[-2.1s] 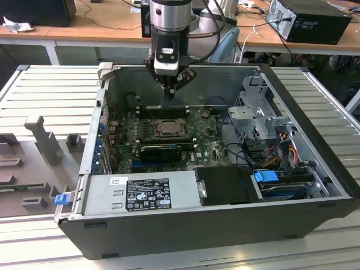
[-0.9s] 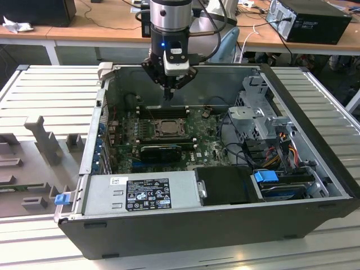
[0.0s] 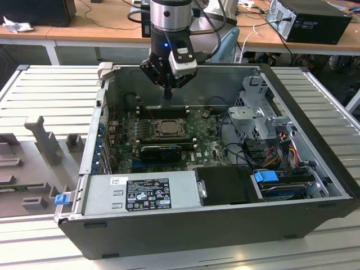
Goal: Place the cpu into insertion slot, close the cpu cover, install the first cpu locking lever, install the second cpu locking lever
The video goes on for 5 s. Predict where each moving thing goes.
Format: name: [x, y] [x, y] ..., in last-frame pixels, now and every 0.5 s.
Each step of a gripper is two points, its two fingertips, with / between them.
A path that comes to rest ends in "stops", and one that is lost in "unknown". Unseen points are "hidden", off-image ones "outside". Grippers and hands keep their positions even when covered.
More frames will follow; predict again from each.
gripper: [168, 99]/[168, 99] [168, 99]/[167, 99] [167, 99]/[167, 99] [167, 99]/[167, 99] [167, 99]/[166, 99] [163, 100]/[163, 100] [159, 101]/[159, 101] [157, 101]/[156, 101] [155, 101]/[155, 101] [152, 101]/[152, 101] [147, 101]/[147, 101]

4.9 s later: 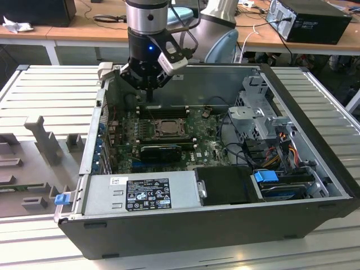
gripper: [149, 101]/[149, 101] [143, 104]/[142, 104] [143, 109]/[143, 109] [142, 111]/[142, 111] [140, 110]/[140, 110] [140, 108]/[140, 108] [141, 106]/[141, 106] [145, 106]/[145, 106] [147, 106]/[147, 106] [150, 107]/[150, 107] [156, 107]/[156, 107]

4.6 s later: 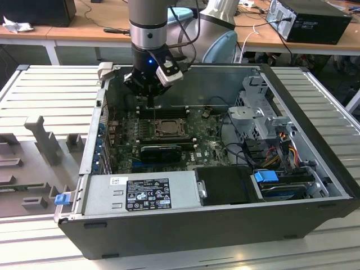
first metal CPU locking lever: [155, 113] [157, 113] [160, 113] [163, 114] [166, 114] stops
gripper: [151, 107]/[151, 107] [159, 107]/[158, 107] [164, 106]/[163, 106] [167, 106]/[166, 106] [168, 106]/[167, 106] [168, 105]/[168, 105] [168, 107]/[168, 107] [169, 109]/[169, 109] [170, 110]/[170, 110] stops

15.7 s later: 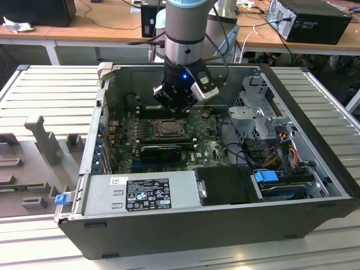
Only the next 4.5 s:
gripper: [177, 118]/[177, 118] [178, 120]/[177, 120] [178, 120]/[178, 120] [178, 122]/[178, 122] [178, 122]/[178, 122] [178, 124]/[178, 124] [176, 129]/[176, 129] [174, 131]/[174, 131] [167, 132]/[167, 132] [166, 134]/[166, 134]

